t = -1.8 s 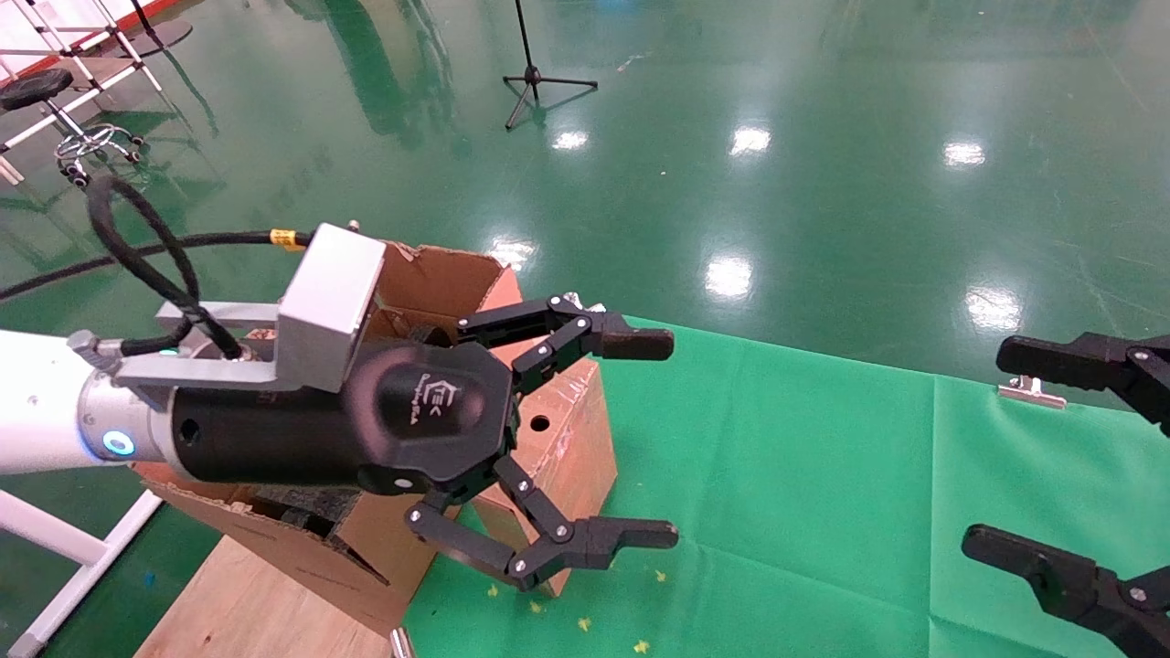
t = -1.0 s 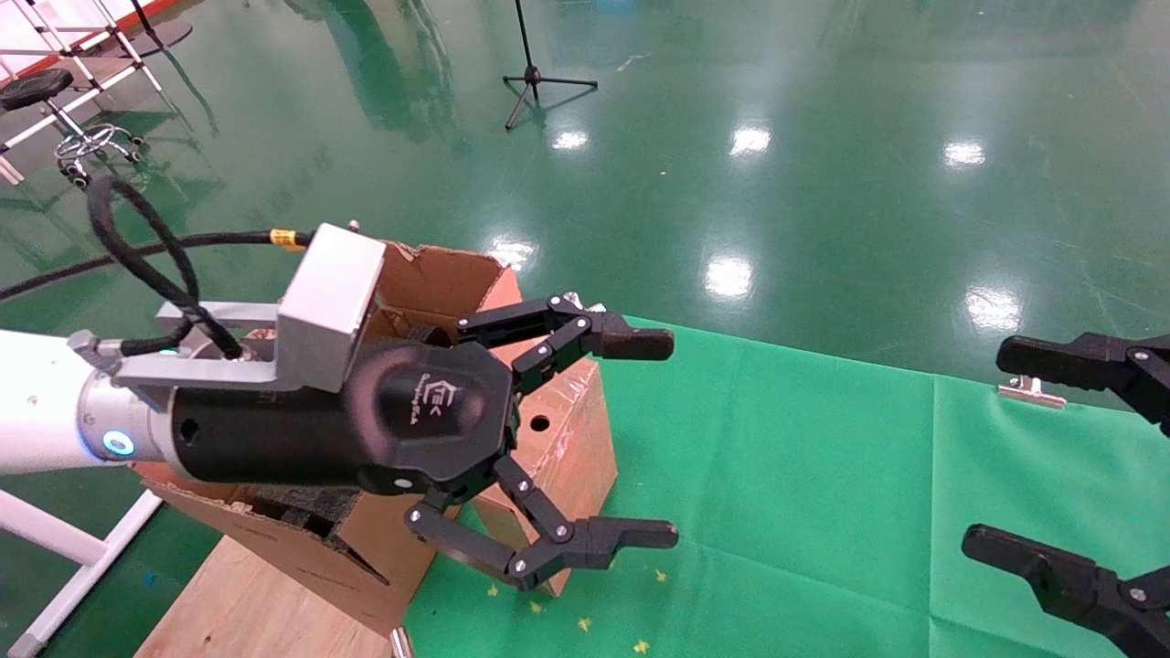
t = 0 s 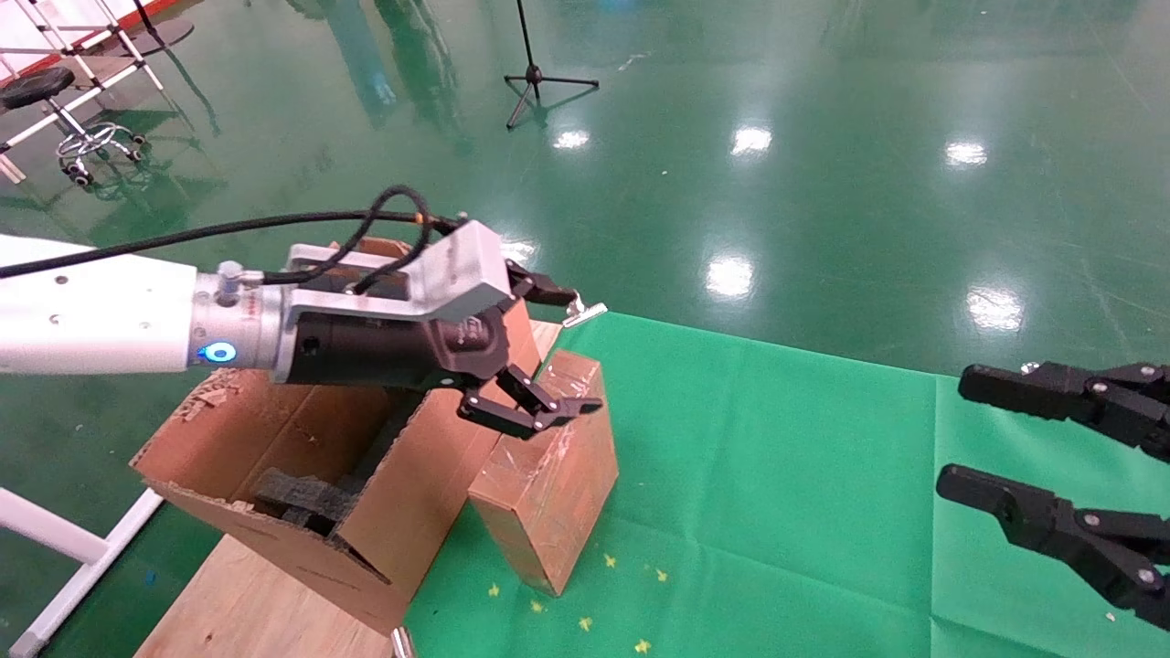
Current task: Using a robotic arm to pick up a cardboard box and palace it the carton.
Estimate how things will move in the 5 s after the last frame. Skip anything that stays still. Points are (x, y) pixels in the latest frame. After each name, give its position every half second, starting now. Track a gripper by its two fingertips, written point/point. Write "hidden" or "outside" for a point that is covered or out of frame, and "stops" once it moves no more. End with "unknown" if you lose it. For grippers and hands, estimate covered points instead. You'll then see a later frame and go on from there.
small taped cardboard box: (547, 472) (547, 472) (547, 472) (547, 472) (547, 472) (548, 471) (554, 430) (488, 272) (357, 287) (290, 364) (297, 400)
left gripper: (578, 298)/(601, 404) (523, 331)/(569, 410) (514, 356)/(571, 421) (520, 387)/(580, 458) (519, 401)/(580, 476) (528, 417)/(580, 470) (524, 387)/(564, 417) (436, 216)/(469, 252) (320, 233)/(347, 262) (266, 314)/(291, 333) (274, 353)/(299, 369)
right gripper: (960, 382)/(938, 481) (952, 408)/(942, 448) (950, 419)/(944, 434) (951, 419)/(945, 433) (950, 410)/(941, 442) (956, 389)/(938, 469) (978, 366)/(948, 509) (996, 355)/(962, 537) stops

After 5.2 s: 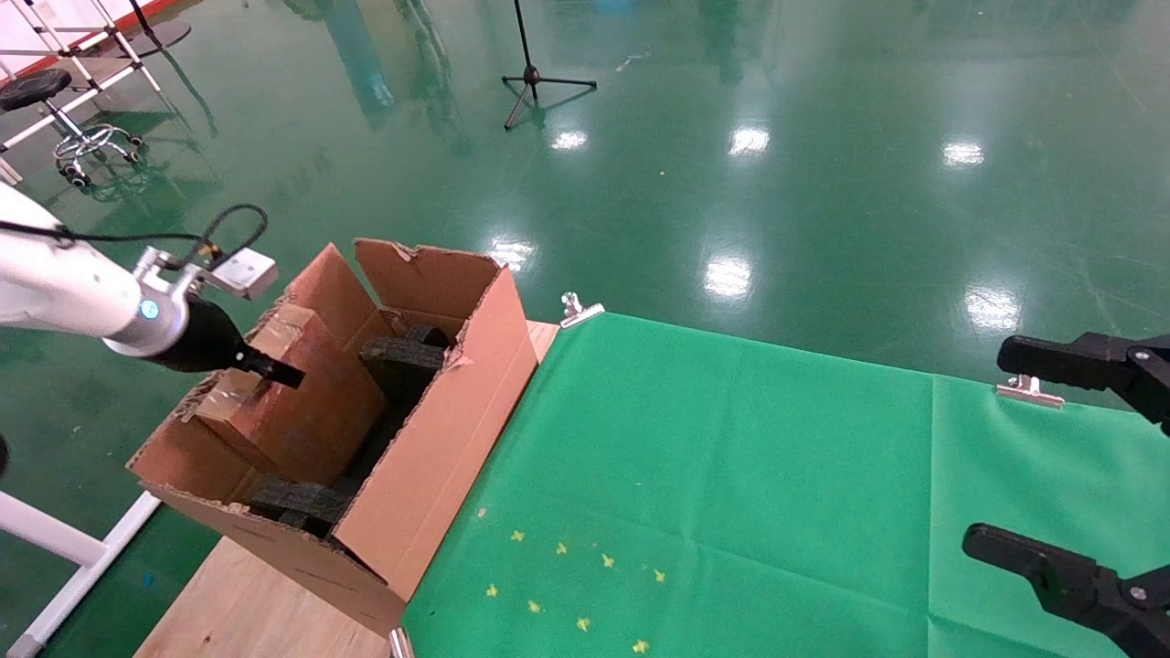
small taped cardboard box: (298, 409) (311, 442) (316, 450) (327, 444) (341, 451) (359, 465) stops
left gripper: (276, 364)/(302, 380) (300, 404)/(327, 419) (307, 409)/(335, 424) (291, 406)/(328, 431) (317, 369)/(364, 400) (371, 310)/(428, 344) (428, 296)/(481, 340) (486, 293)/(530, 349) (546, 295)/(581, 371) (615, 317)/(636, 447) (658, 333)/(670, 498)

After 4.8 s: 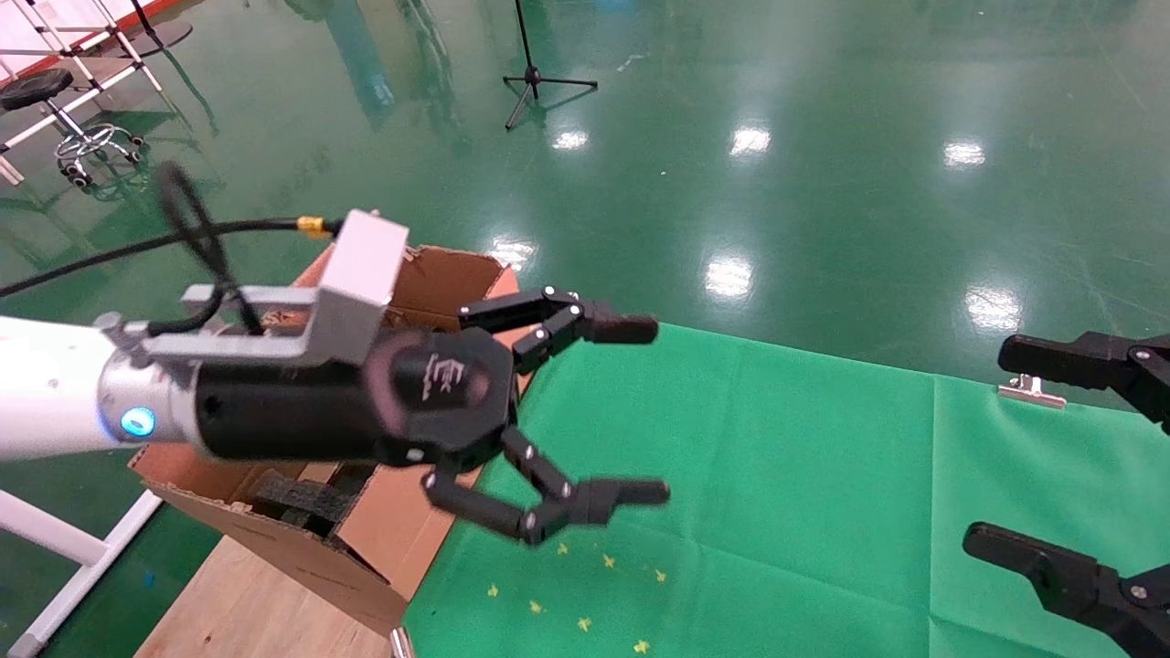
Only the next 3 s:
left gripper: (656, 331)/(669, 492) (662, 336)/(672, 507) (667, 341)/(675, 522) (673, 345)/(678, 537) stops

